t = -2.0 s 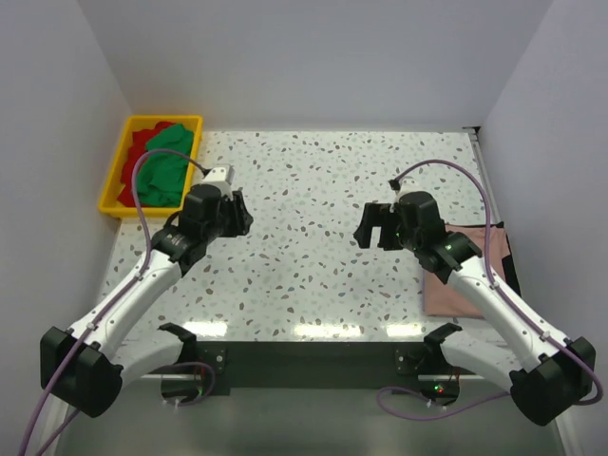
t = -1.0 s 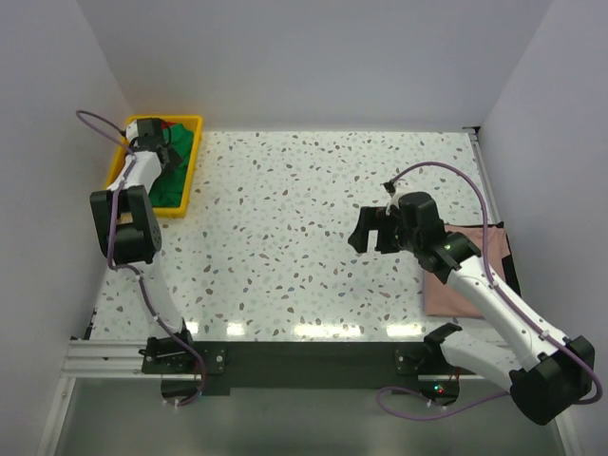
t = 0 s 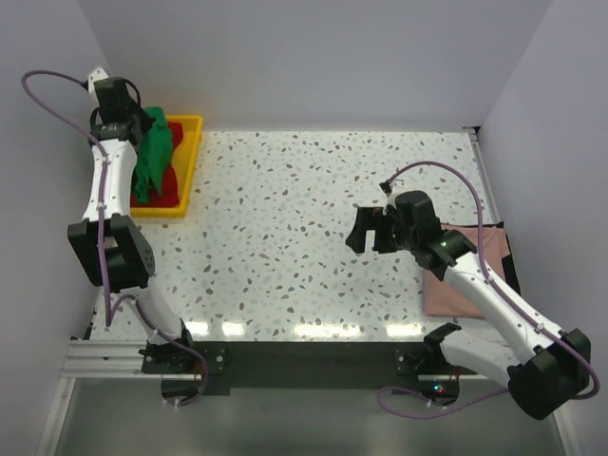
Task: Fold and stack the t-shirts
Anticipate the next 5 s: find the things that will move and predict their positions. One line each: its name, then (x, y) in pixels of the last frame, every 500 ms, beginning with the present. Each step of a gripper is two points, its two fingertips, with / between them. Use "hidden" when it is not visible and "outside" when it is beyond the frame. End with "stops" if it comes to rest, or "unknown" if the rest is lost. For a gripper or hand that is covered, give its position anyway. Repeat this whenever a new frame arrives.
green t-shirt: (151, 153) (188, 131) (283, 201) (304, 217) (304, 217) (303, 216) (304, 213) (314, 205) stops
robot's left gripper: (145, 121)/(145, 121) (180, 72)/(180, 72) (292, 164)/(307, 163) (248, 213)/(258, 209) (269, 227)/(280, 224) (277, 229)/(286, 227) (271, 200)/(271, 200) (276, 221)/(290, 221) (273, 217)/(286, 218) (278, 223)/(279, 223) (269, 204)/(269, 204)
robot's right gripper: (347, 241)/(376, 239) (345, 240)/(374, 237) (346, 240)/(375, 238) (326, 253)/(352, 249) (321, 243)/(345, 242) (320, 243)/(335, 243) (360, 221)/(360, 221) (379, 178)/(379, 178) (377, 179)/(380, 180) (366, 197)/(380, 201) (310, 245)/(325, 243)

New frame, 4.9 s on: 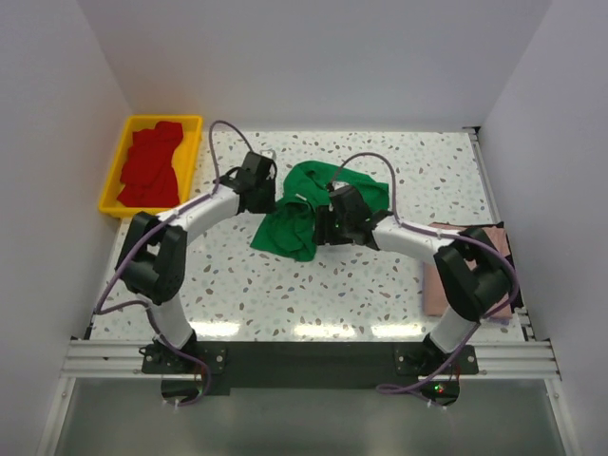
green t-shirt: (313, 205) (308, 202) (308, 201) (308, 201) (310, 200) (284, 167) (211, 148) (257, 196) (295, 233) stops
robot's left gripper: (272, 210)/(272, 210) (260, 190)/(260, 190) (260, 181)/(260, 181) (261, 179)/(261, 179) (246, 166)/(246, 166) (195, 104)/(195, 104) (111, 19)/(111, 19) (256, 68)/(256, 68) (266, 163)/(281, 156) (231, 270)/(237, 266) (231, 301)/(239, 296)
robot's right gripper: (313, 239)/(329, 238) (304, 244)/(311, 243) (283, 238)/(302, 234) (281, 248)/(296, 245) (308, 228)/(309, 228) (330, 137)/(330, 137) (281, 139)/(281, 139) (365, 147)/(366, 147) (386, 201)/(402, 204) (378, 205)/(398, 211) (376, 212)/(396, 217)

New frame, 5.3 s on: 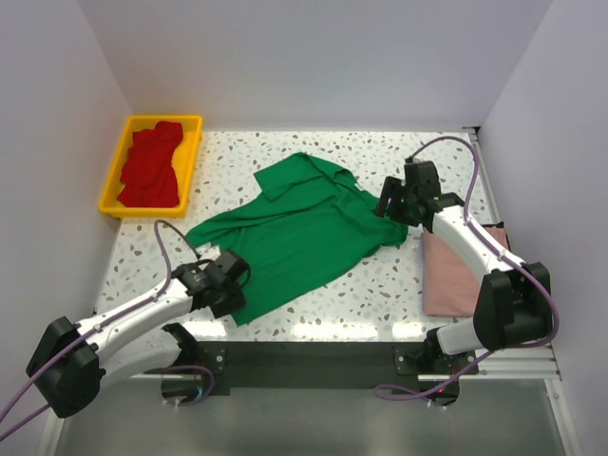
green t-shirt: (295, 233) (295, 233) (300, 224) (299, 218) (293, 217) (292, 217) (292, 207) (307, 196) (300, 189) (292, 180) (304, 175)
robot's left gripper: (231, 311)/(242, 306) (235, 316)/(247, 312) (232, 293)/(232, 293) (194, 250)/(194, 250) (198, 245)/(198, 245) (200, 243)/(200, 243) (188, 219)/(188, 219) (132, 133)/(132, 133) (170, 106)/(170, 106) (174, 44)/(174, 44) (195, 161)/(195, 161)
robot's right gripper: (376, 212)/(396, 218) (375, 212)/(396, 218) (375, 212)/(396, 218) (367, 234)/(388, 239) (367, 259)/(387, 264) (376, 251)/(382, 253) (397, 200)/(397, 200) (483, 139)/(484, 139) (422, 107)/(422, 107) (409, 45)/(409, 45) (406, 168)/(407, 168)

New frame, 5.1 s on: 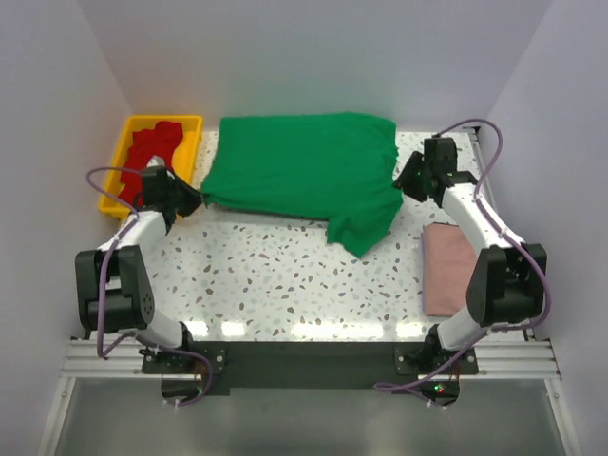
green t-shirt: (308, 174) (312, 189) (313, 192) (312, 192) (311, 194) (308, 203) (307, 205) (307, 201) (308, 195) stops
robot's left gripper: (205, 197)/(206, 196) (197, 233)/(206, 222) (207, 245)/(215, 236) (209, 240)/(209, 240) (205, 241)/(205, 241) (195, 248)/(195, 248) (195, 237)/(195, 237) (203, 213)/(203, 213) (205, 206)/(205, 206) (205, 201)/(205, 201) (206, 197)/(206, 197)
robot's right gripper: (395, 185)/(404, 190) (385, 242)/(406, 253) (375, 268)/(394, 278) (371, 266)/(383, 272) (377, 274)/(377, 274) (386, 289)/(386, 289) (388, 286)/(388, 286) (383, 239)/(383, 239) (385, 209)/(385, 209) (382, 194)/(382, 194) (386, 196)/(386, 196)

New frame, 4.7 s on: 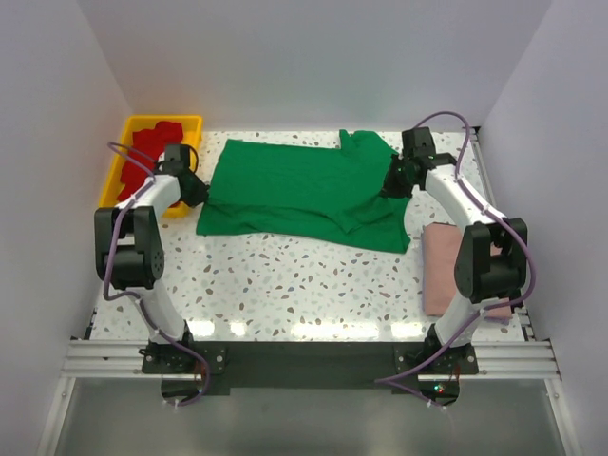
robot's left gripper: (205, 199)/(205, 199) (206, 194)/(206, 194) (205, 195)/(212, 189) (194, 210)/(207, 199) (198, 228)/(210, 216) (199, 227)/(211, 216) stops
robot's right gripper: (382, 194)/(382, 194) (387, 196)/(387, 196) (379, 190)/(381, 191) (374, 198)/(386, 203) (349, 220)/(364, 226) (352, 216)/(353, 217) (344, 184)/(346, 185) (343, 182)/(363, 186) (366, 209)/(371, 210) (360, 201)/(368, 203) (362, 180)/(370, 182)

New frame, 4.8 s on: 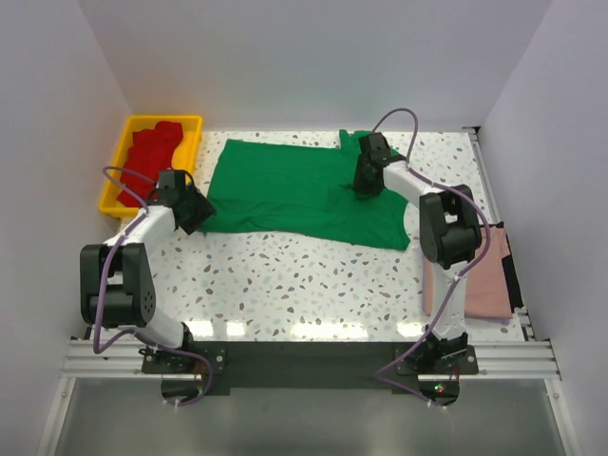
robot's left gripper: (202, 224)/(214, 213) (202, 225)/(215, 214) (203, 225)/(215, 214) (203, 225)/(215, 214) (204, 225)/(216, 214) (199, 228)/(213, 216) (195, 232)/(207, 221) (195, 237)/(207, 225) (197, 234)/(208, 224) (203, 225)/(203, 225) (195, 223)/(195, 223)
robot's right gripper: (358, 188)/(366, 190) (368, 179)/(378, 182) (361, 210)/(370, 212) (357, 200)/(365, 201) (365, 183)/(373, 184) (371, 168)/(391, 173) (381, 215)/(401, 225) (385, 240)/(404, 250) (396, 237)/(399, 240) (408, 233)/(410, 234) (413, 236)/(415, 238)

